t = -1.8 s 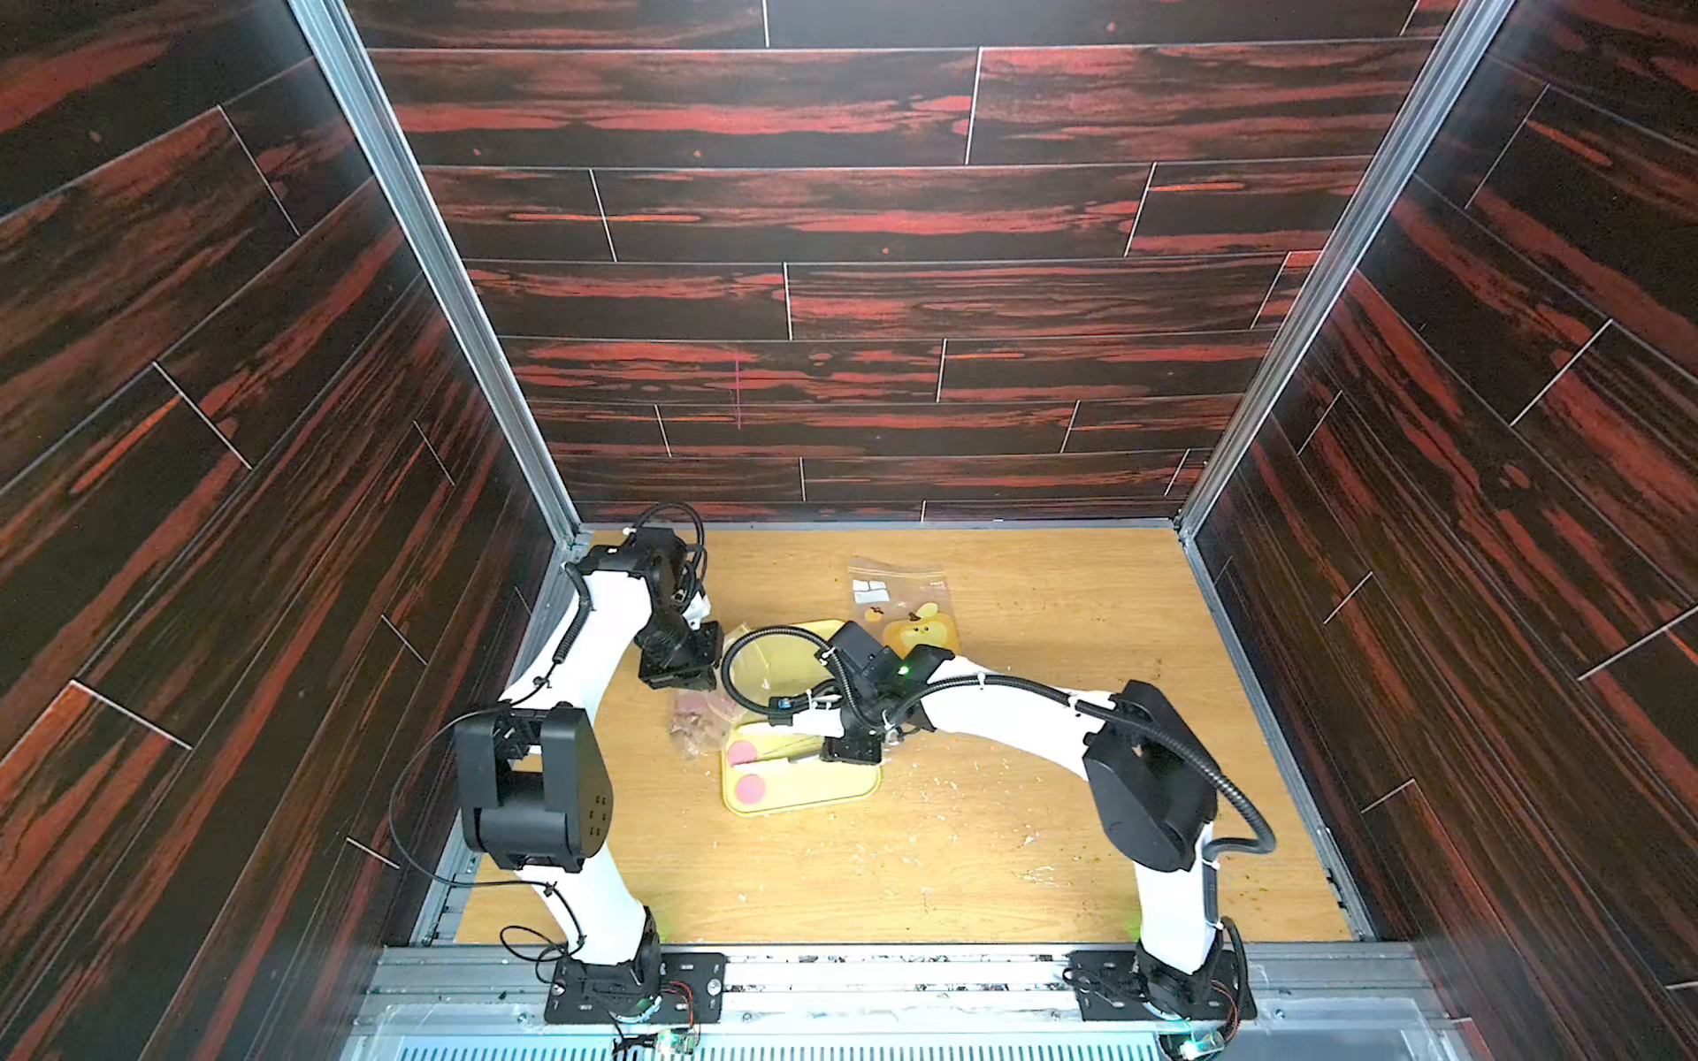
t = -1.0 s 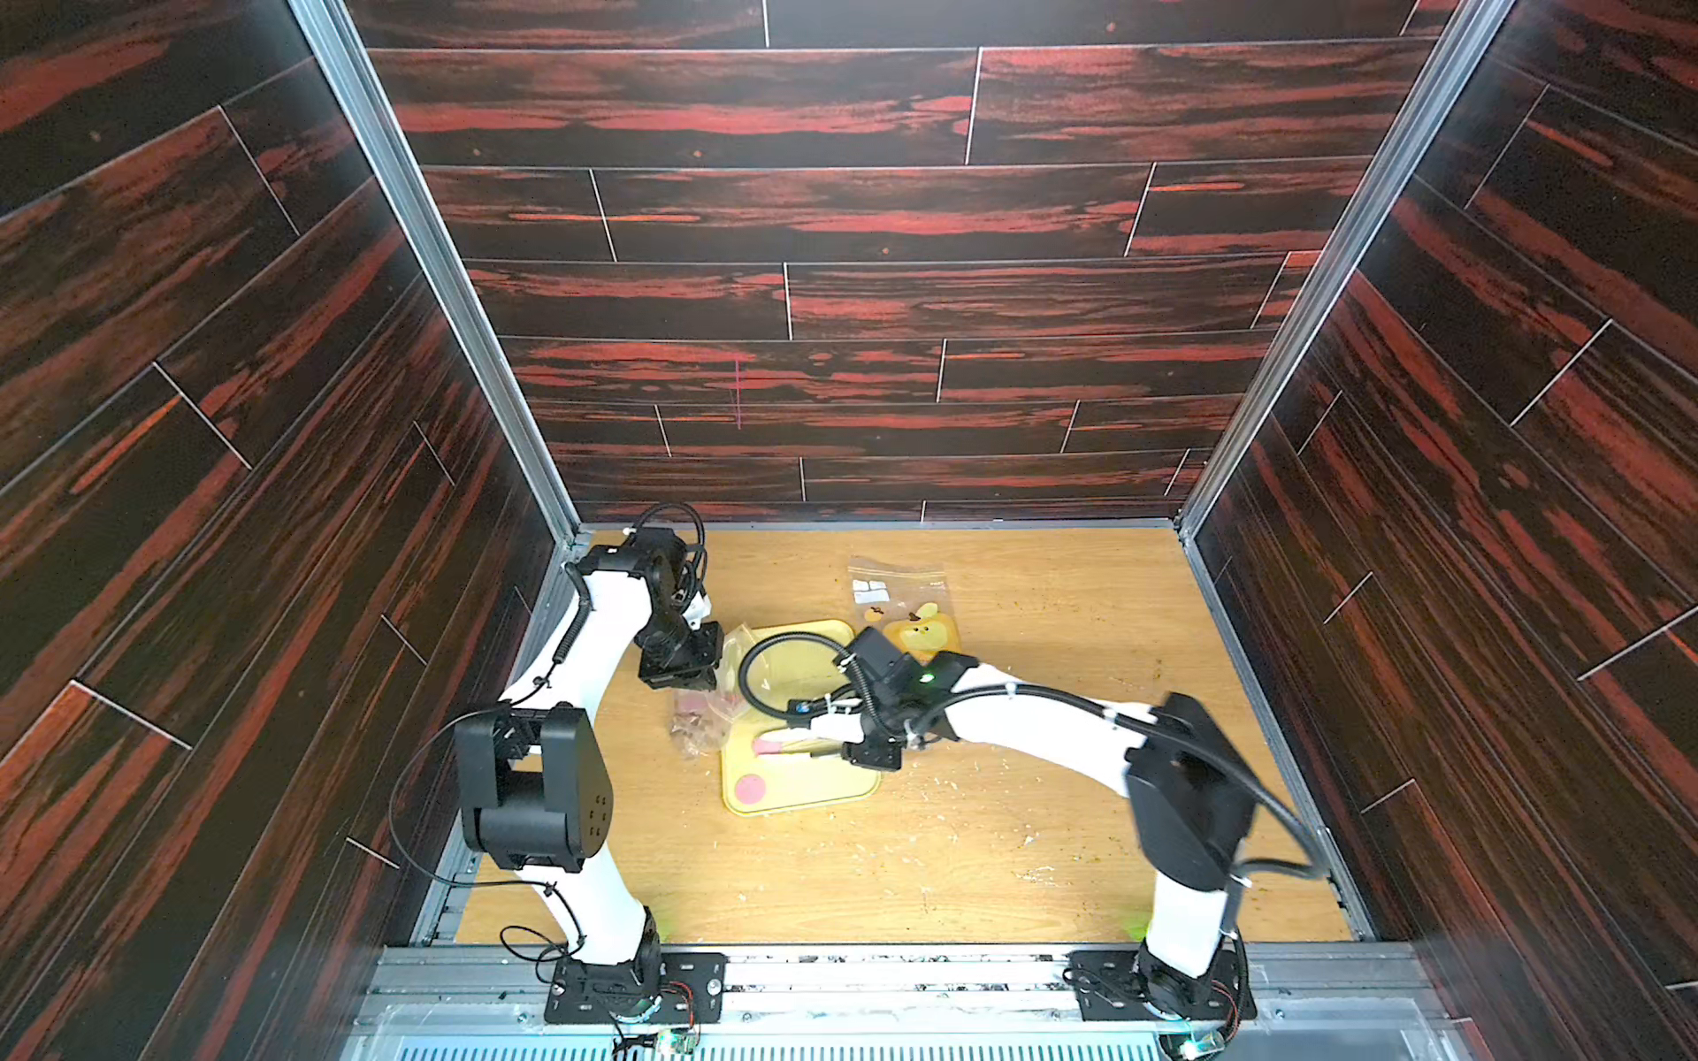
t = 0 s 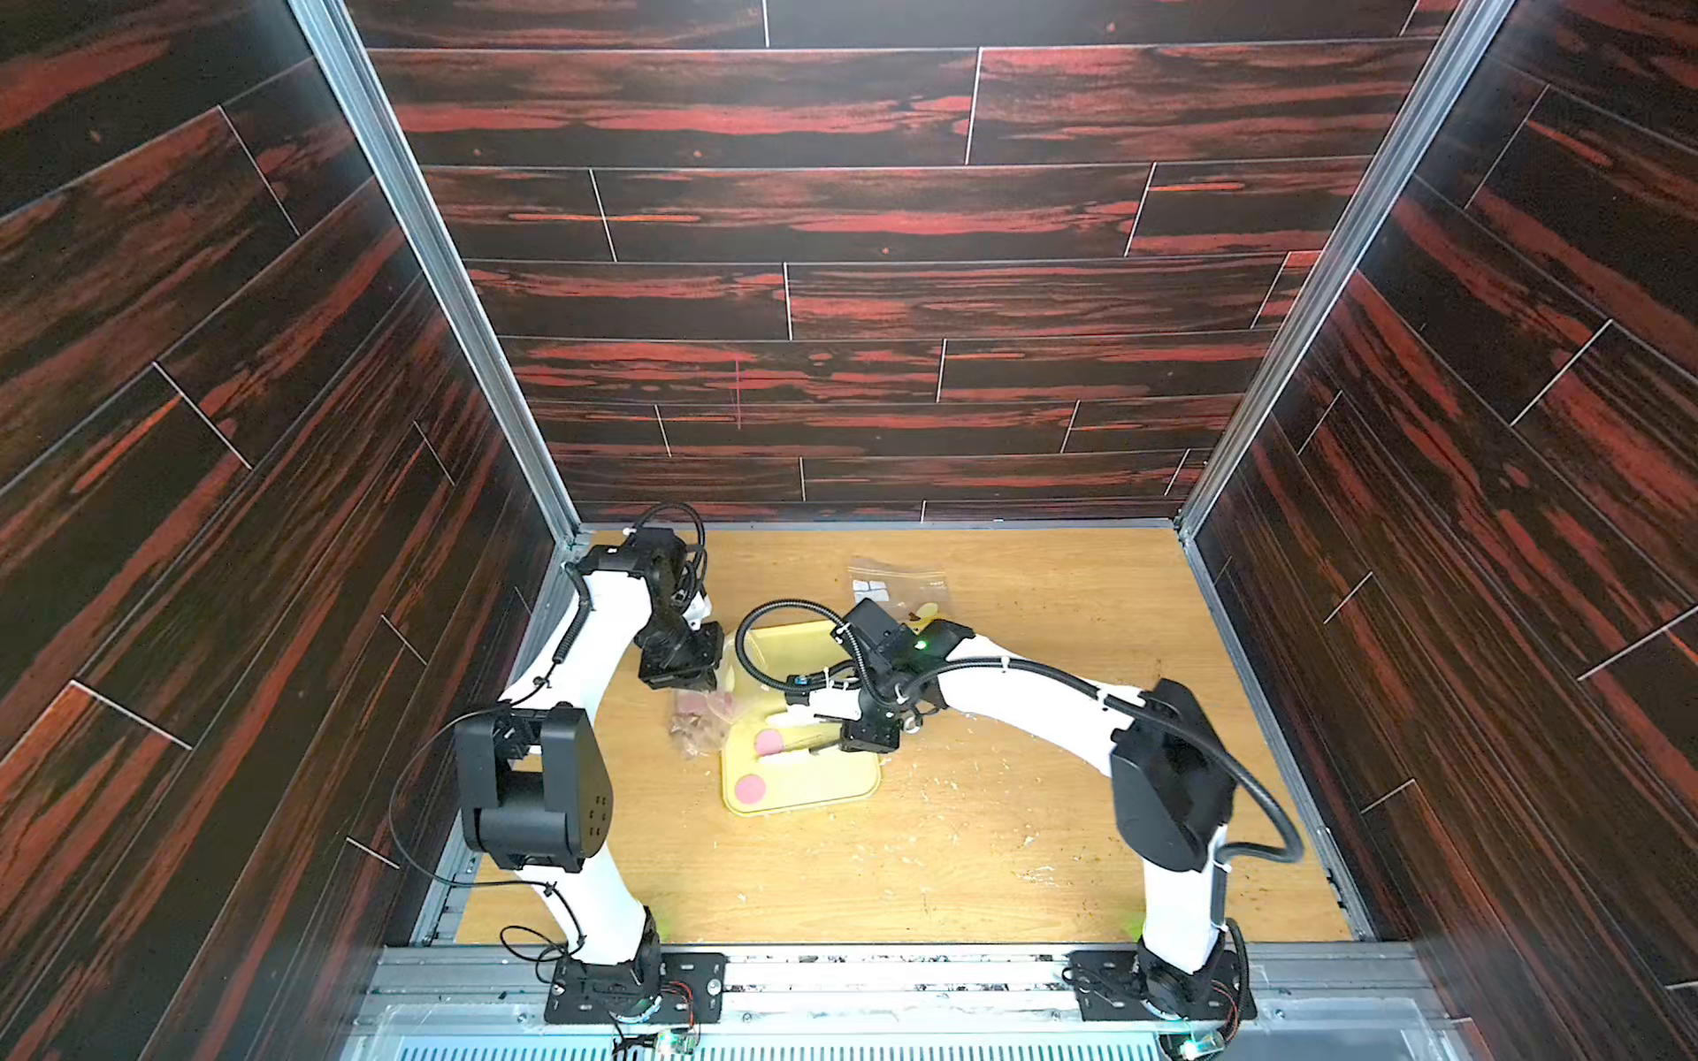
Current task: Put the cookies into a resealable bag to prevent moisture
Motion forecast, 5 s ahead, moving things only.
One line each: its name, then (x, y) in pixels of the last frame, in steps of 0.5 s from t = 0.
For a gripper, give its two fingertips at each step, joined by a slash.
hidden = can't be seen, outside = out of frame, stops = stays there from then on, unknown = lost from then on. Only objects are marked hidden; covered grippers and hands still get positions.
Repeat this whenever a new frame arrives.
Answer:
metal tongs with white tips: (833, 732) (828, 732) (825, 732) (833, 724) (855, 700) (828, 674) (839, 682) (871, 728) (841, 758) (828, 767) (821, 766)
round pink cookie: (767, 740) (767, 740) (767, 740) (773, 730) (790, 701) (760, 674) (711, 693) (690, 714) stops
robot's right gripper: (846, 748)/(849, 717) (843, 745)/(845, 716) (842, 749)/(843, 722) (842, 746)/(843, 721) (875, 728)/(878, 702) (840, 676)/(844, 649) (840, 695)/(844, 662) (886, 762)/(890, 728) (857, 778)/(857, 746) (843, 784)/(841, 751) (838, 779)/(837, 753)

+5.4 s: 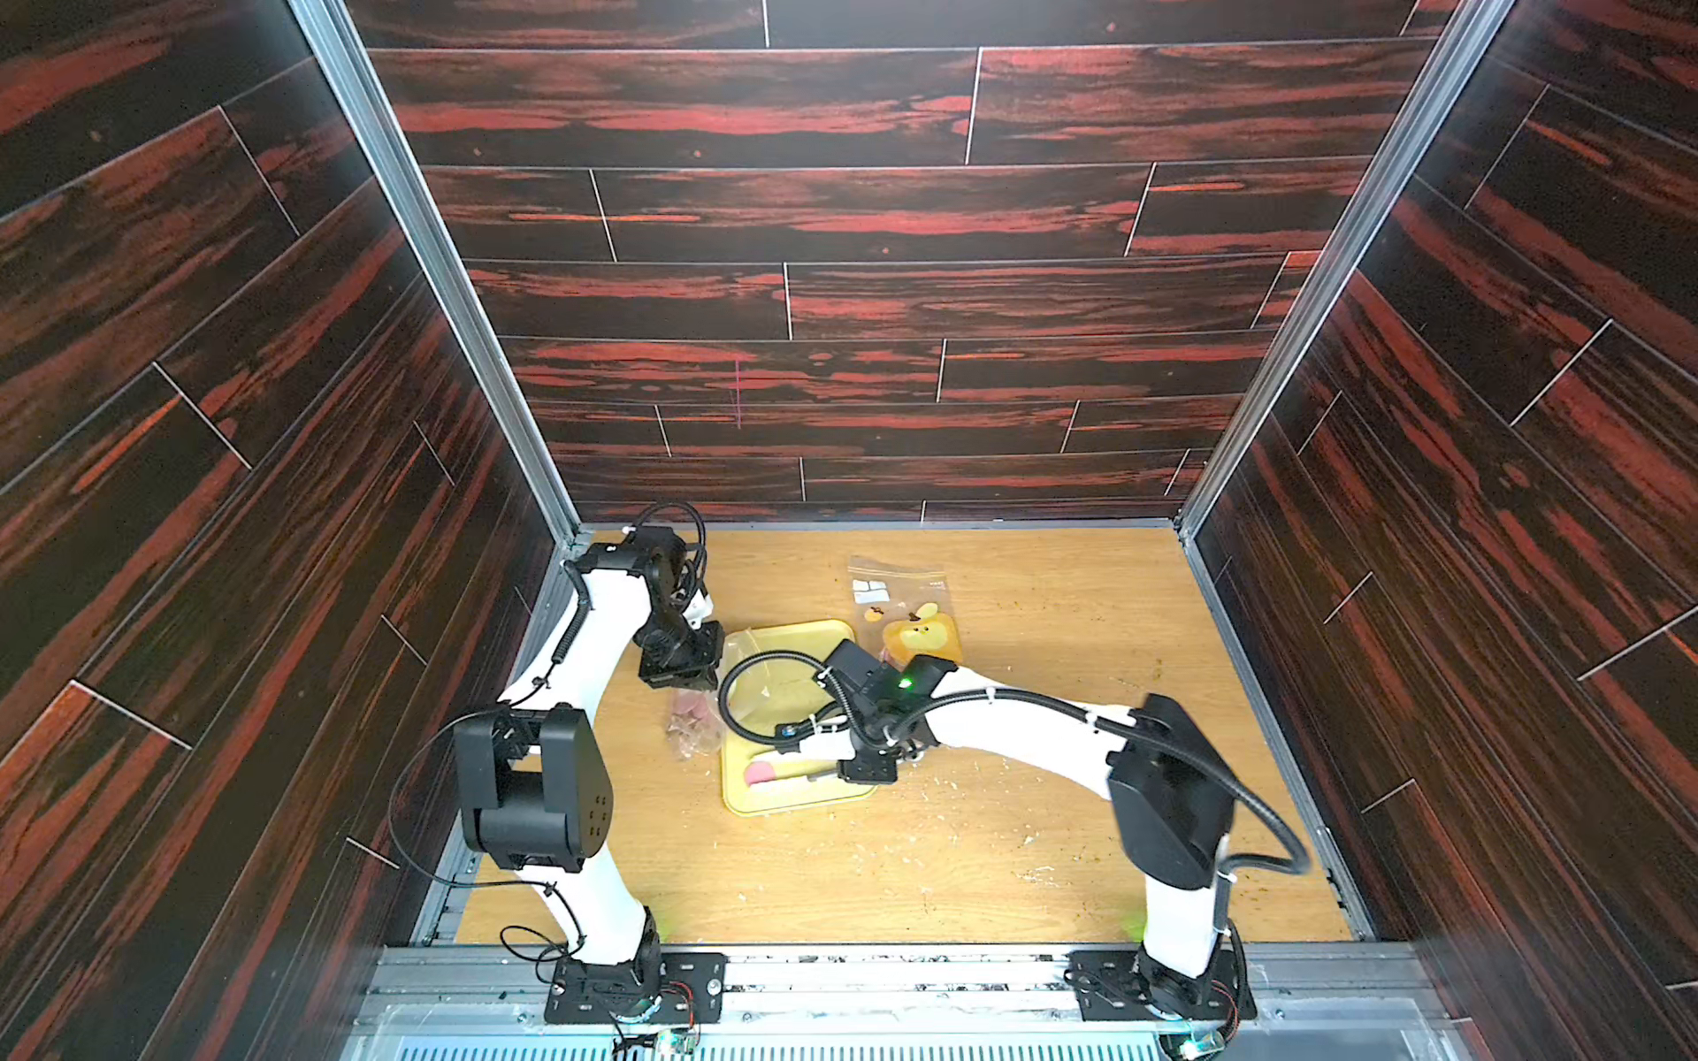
clear resealable bag: (711, 698) (711, 698) (711, 698) (714, 698) (725, 691) (718, 675) (738, 663) (823, 648) (925, 639) (935, 679) (932, 691)
metal tongs with white tips: (828, 761) (854, 700) (809, 668) (857, 687) (848, 707) (831, 728) stops
round pink cookie: (690, 714) (690, 714) (690, 714) (690, 714) (708, 700) (705, 683) (731, 675) (809, 671) (928, 656) (940, 697) (935, 706)
round pink cookie: (759, 769) (783, 700) (743, 668) (722, 700) (726, 685) (723, 682) (745, 675) (829, 667) (941, 660) (951, 700) (946, 706)
robot's left gripper: (714, 687)/(714, 687) (714, 687)/(714, 687) (714, 686)/(714, 686) (713, 686)/(713, 686) (700, 675)/(700, 675) (686, 656)/(686, 656) (704, 643)/(704, 643) (824, 612)/(824, 612) (928, 622)/(928, 622) (944, 662)/(944, 662) (921, 667)/(921, 667)
robot's right gripper: (847, 774)/(846, 749) (877, 723)/(880, 696) (831, 686)/(834, 656) (880, 709)/(886, 676) (876, 733)/(883, 705) (847, 758)/(859, 717) (856, 768)/(870, 718) (951, 680)/(984, 633) (977, 687)/(1014, 643) (987, 720)/(1026, 683) (990, 691)/(1031, 656)

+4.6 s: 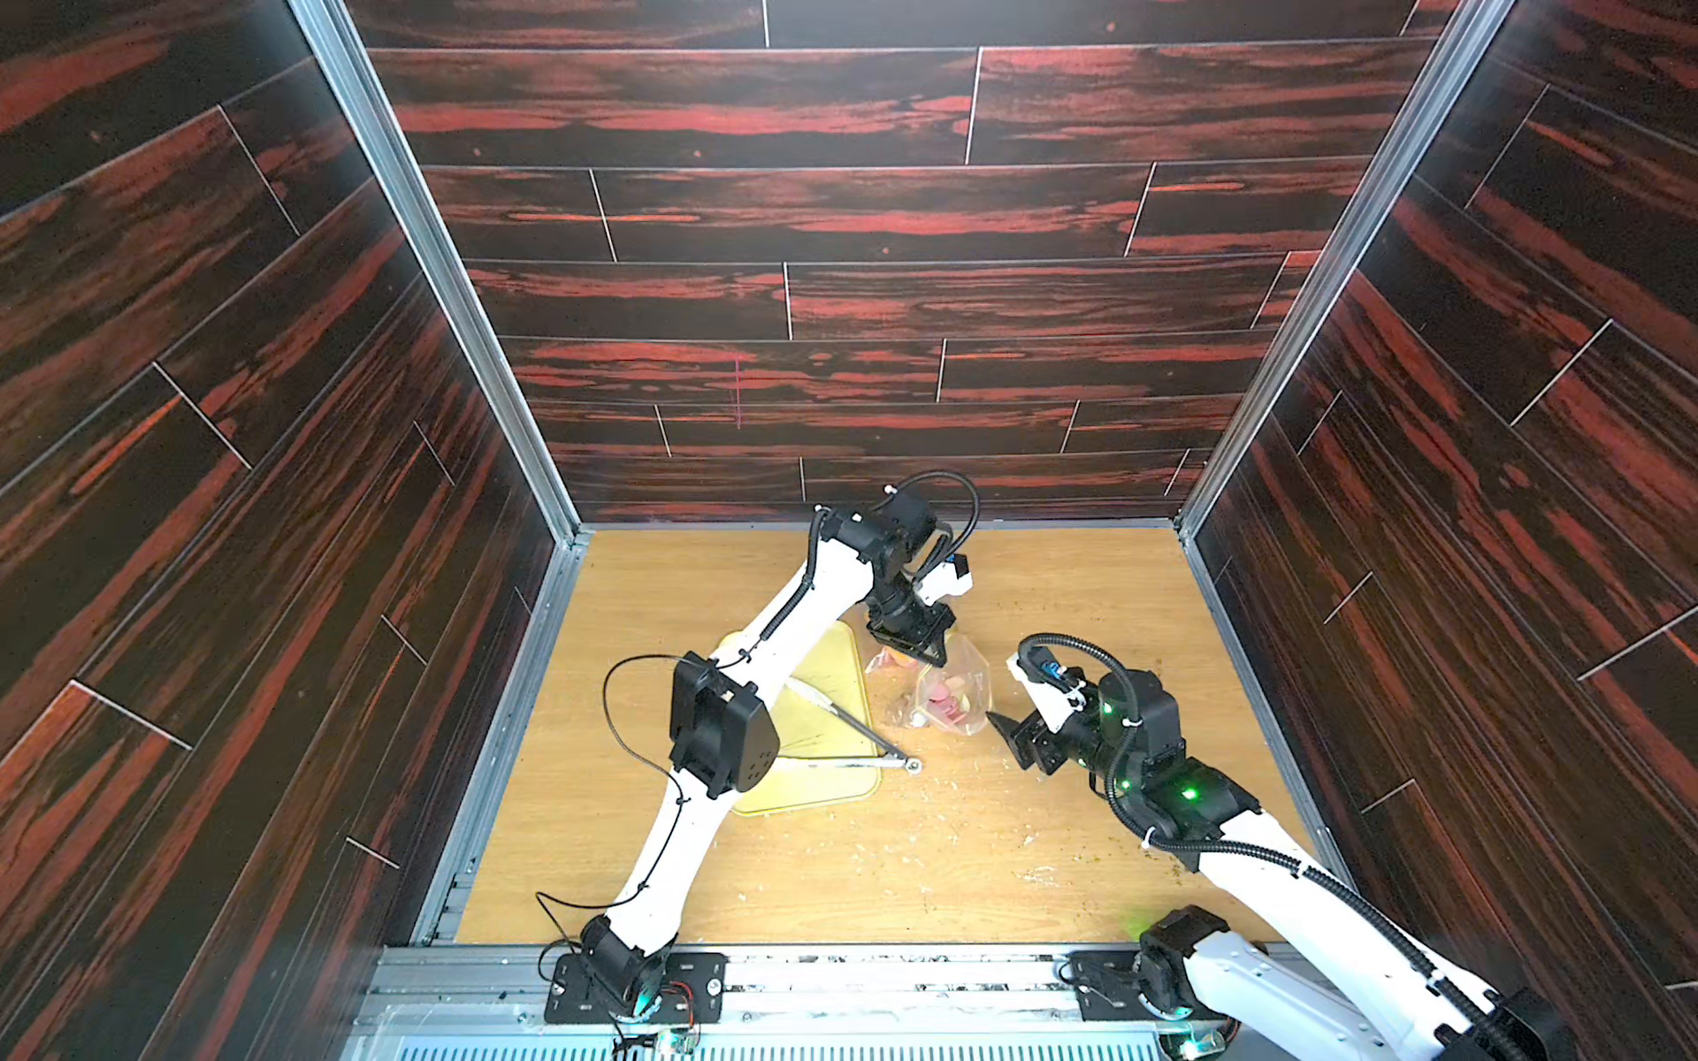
robot's left gripper: (941, 664)/(941, 664) (918, 666)/(918, 666) (916, 670)/(916, 670) (914, 678)/(914, 678) (913, 679)/(913, 679) (906, 673)/(913, 676) (900, 649)/(917, 663) (883, 663)/(906, 686) (904, 664)/(922, 680) (925, 668)/(932, 674) (928, 668)/(928, 668)
robot's right gripper: (989, 713)/(1030, 676) (983, 698)/(1021, 661) (950, 693)/(979, 651) (936, 685)/(951, 653) (942, 676)/(945, 669) (951, 675)/(951, 675) (963, 685)/(963, 685) (998, 678)/(998, 678) (1011, 672)/(1011, 672) (1015, 673)/(1015, 673) (1005, 691)/(1015, 686)

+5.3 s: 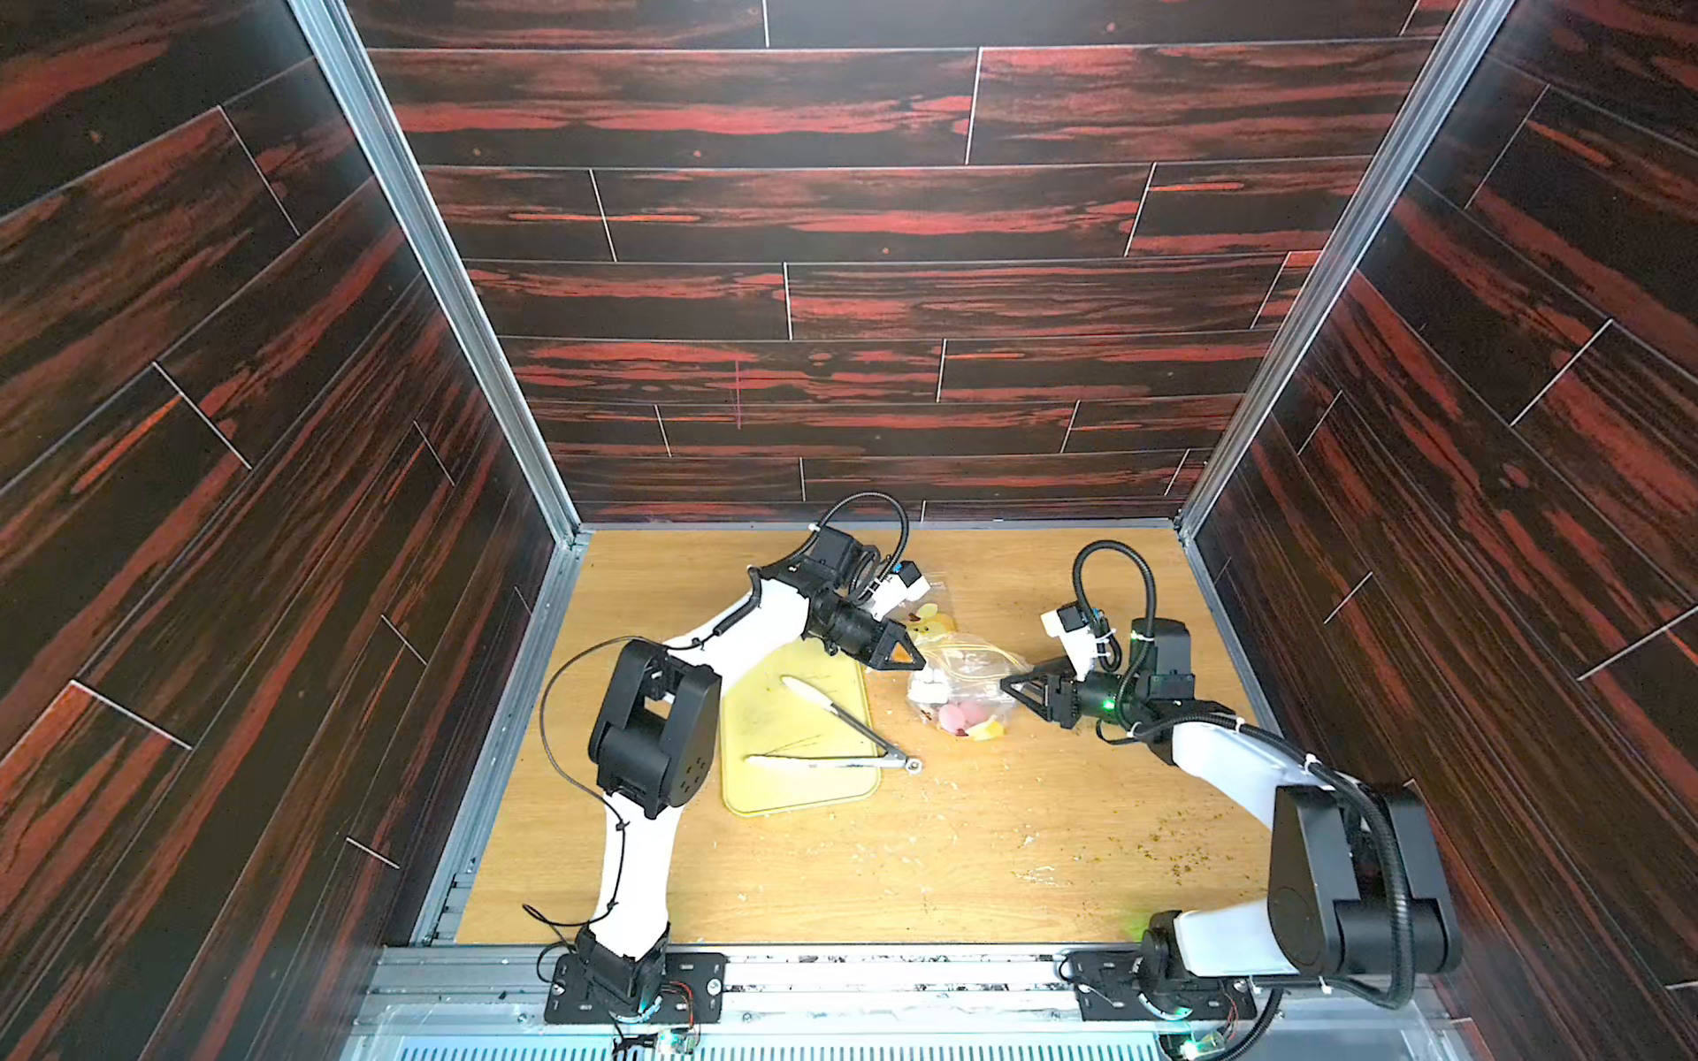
robot's left gripper: (924, 666)/(924, 666) (915, 676)/(915, 676) (908, 682)/(908, 682) (911, 682)/(911, 682) (905, 679)/(905, 679) (903, 681)/(903, 681) (899, 680)/(900, 680) (903, 635)/(923, 651) (979, 646)/(990, 671) (991, 674)/(995, 685) (990, 684)/(992, 692)

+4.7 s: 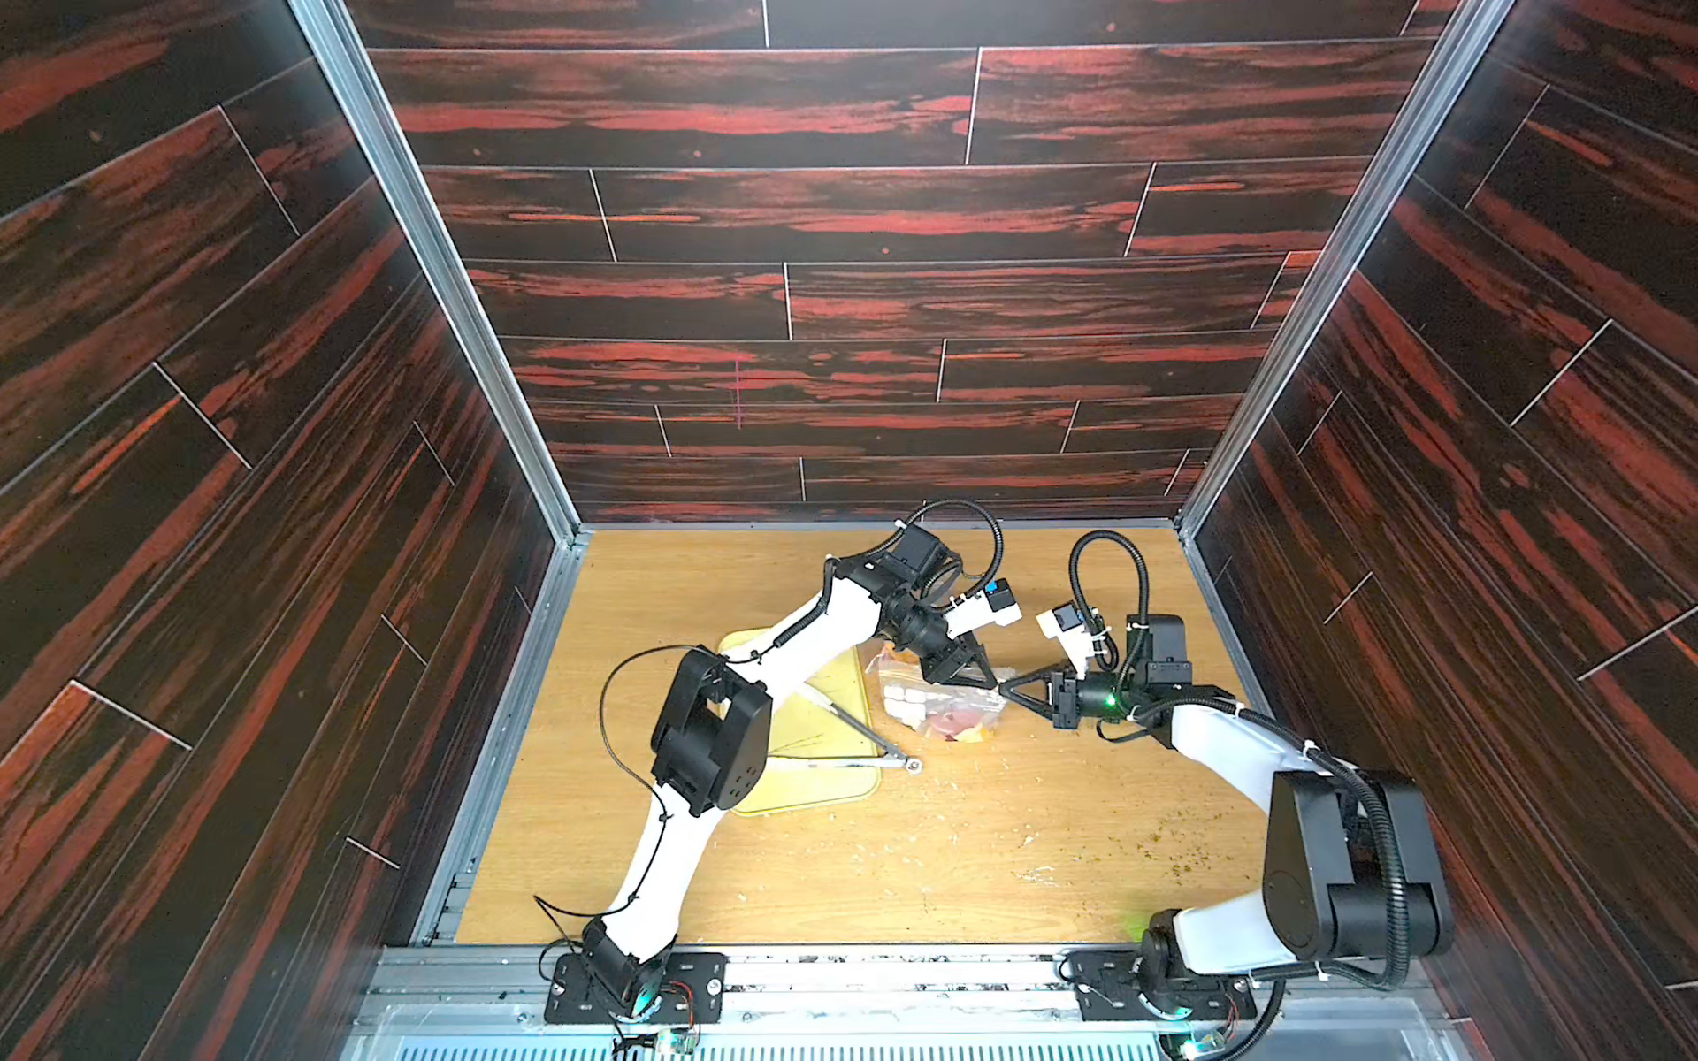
robot's left gripper: (994, 679)/(996, 686) (990, 687)/(991, 688) (990, 677)/(994, 689) (973, 683)/(977, 692) (952, 681)/(957, 695) (944, 681)/(945, 685) (943, 671)/(943, 671) (940, 684)/(940, 684) (931, 673)/(936, 680) (897, 671)/(907, 685) (905, 653)/(910, 659)

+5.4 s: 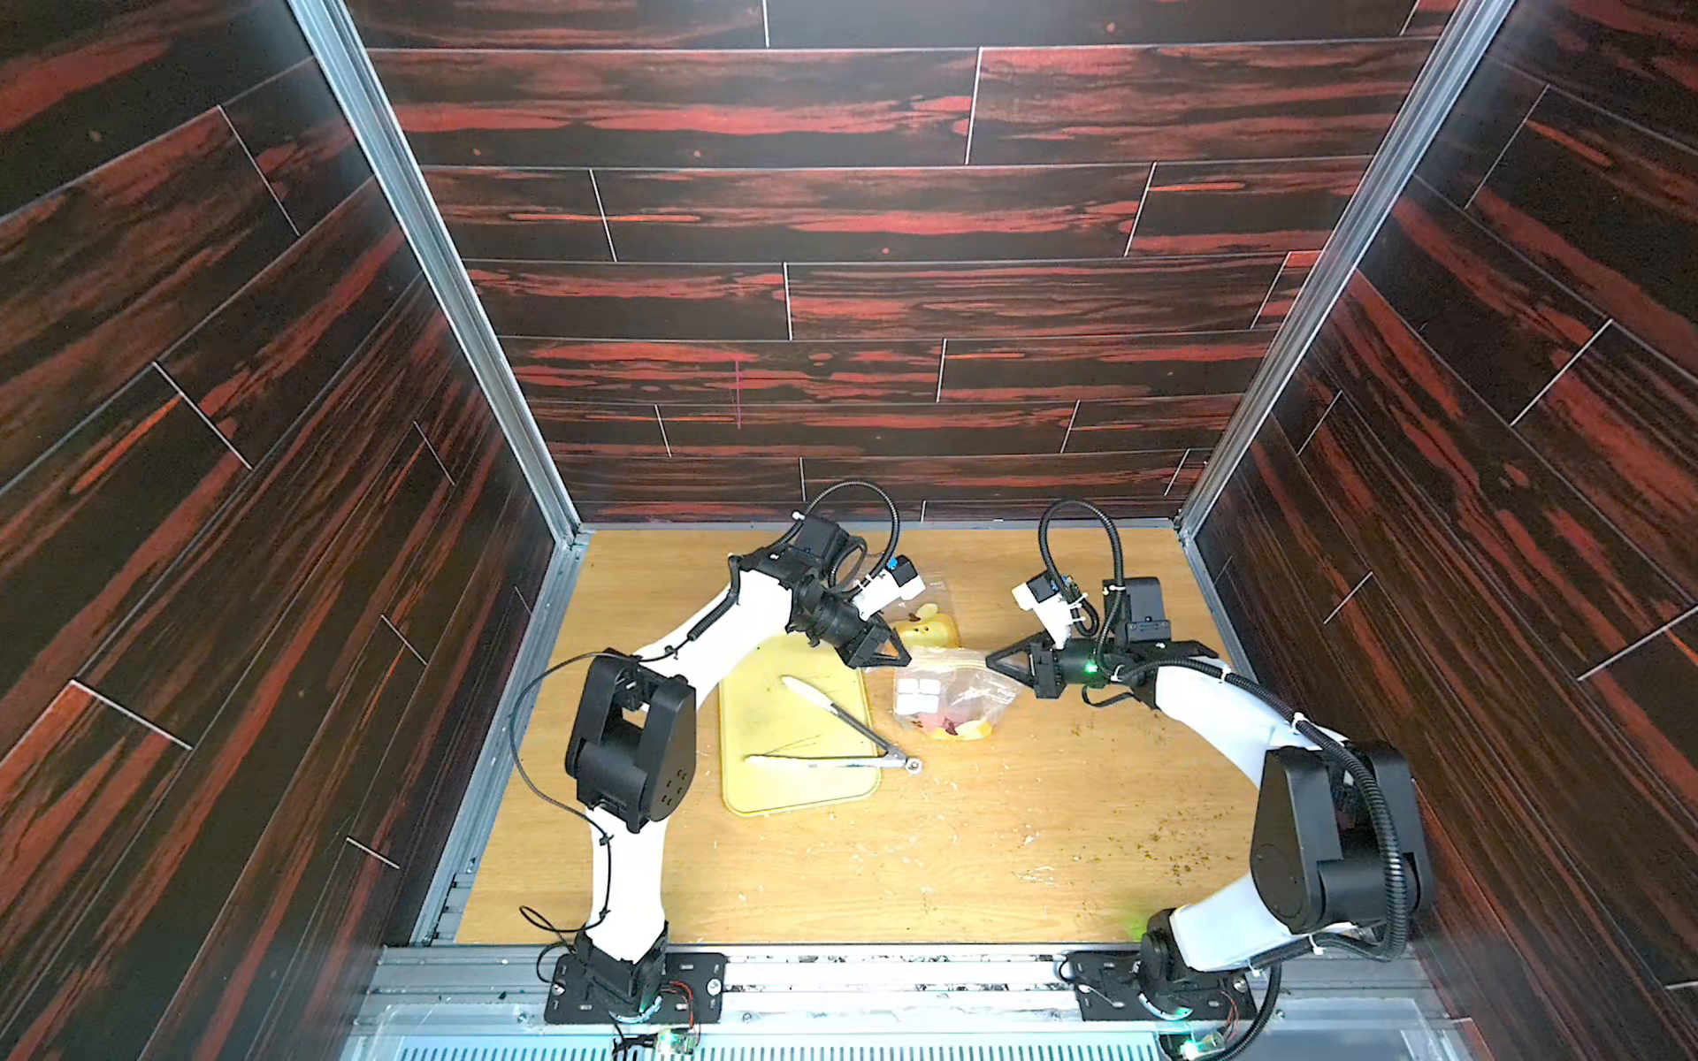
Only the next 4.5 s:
robot's right gripper: (988, 661)/(988, 660) (944, 656)/(955, 627) (920, 668)/(922, 642) (916, 667)/(916, 658) (918, 665)/(918, 665) (925, 666)/(925, 666) (937, 665)/(937, 665) (957, 665)/(959, 660) (982, 668)/(984, 665) (1001, 667)/(1001, 667)

